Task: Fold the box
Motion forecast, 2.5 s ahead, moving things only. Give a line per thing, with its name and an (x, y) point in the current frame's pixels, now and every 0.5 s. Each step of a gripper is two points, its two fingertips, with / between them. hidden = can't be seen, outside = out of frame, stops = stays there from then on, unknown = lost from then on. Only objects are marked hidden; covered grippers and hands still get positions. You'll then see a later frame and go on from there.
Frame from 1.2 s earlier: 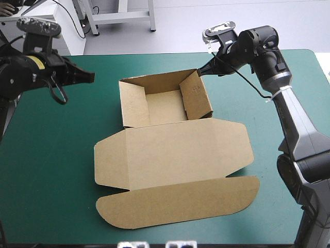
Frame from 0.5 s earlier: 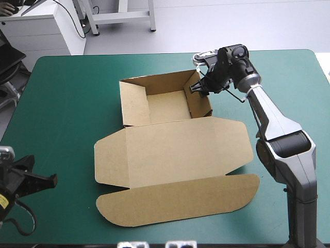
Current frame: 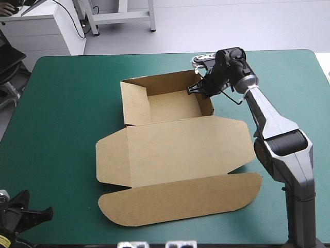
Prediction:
brown cardboard box: (177, 151) (209, 140) (242, 136) (275, 132) (283, 131) (284, 130)
left gripper: (26, 192)/(52, 212) (24, 199)/(50, 218) stops
right gripper: (188, 90)/(200, 95) (212, 85)/(225, 90) (256, 83)/(269, 91) (300, 81)/(312, 93) (298, 67)/(307, 77) (283, 50)/(286, 56)

